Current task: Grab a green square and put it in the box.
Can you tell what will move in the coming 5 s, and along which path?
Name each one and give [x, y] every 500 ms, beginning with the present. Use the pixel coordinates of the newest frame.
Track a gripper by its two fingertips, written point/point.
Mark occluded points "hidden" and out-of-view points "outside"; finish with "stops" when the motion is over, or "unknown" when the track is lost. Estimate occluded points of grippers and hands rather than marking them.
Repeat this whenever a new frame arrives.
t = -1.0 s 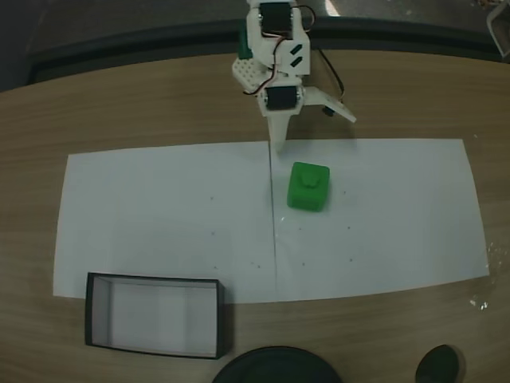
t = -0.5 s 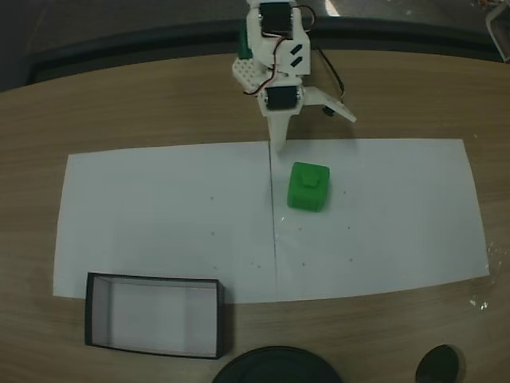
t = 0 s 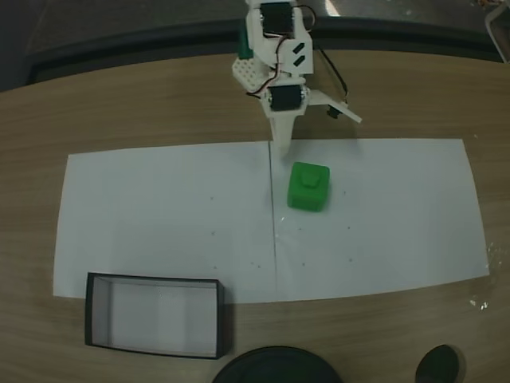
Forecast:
green block: [308, 187] [308, 187] [308, 187] [308, 187] [308, 187] [308, 187] [308, 187] [308, 187] [271, 190] [129, 219] [148, 286]
white robot gripper: [283, 155]/[283, 151] [283, 132]/[284, 129] [363, 180]/[331, 137] [332, 208]/[309, 158] [314, 214]/[302, 160] [311, 218]/[303, 162] [309, 220]/[304, 165] [307, 218]/[307, 169] [261, 212]/[274, 175] [97, 239]/[138, 208] [121, 298]/[157, 269]

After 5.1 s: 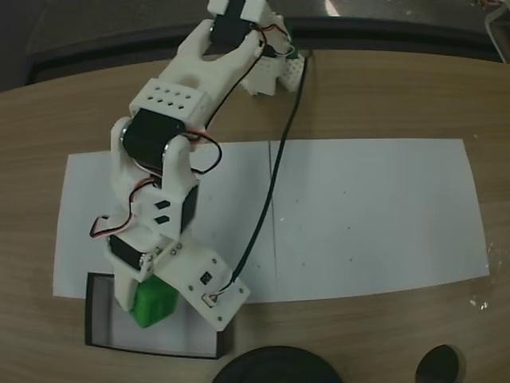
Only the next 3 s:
green block: [151, 299] [156, 307] [161, 314] stops
white robot gripper: [126, 310]/[161, 281] [182, 254]/[203, 234] [237, 199]/[245, 186] [268, 154]/[270, 147] [281, 116]/[282, 111] [284, 141]/[284, 137] [284, 158]/[284, 154]

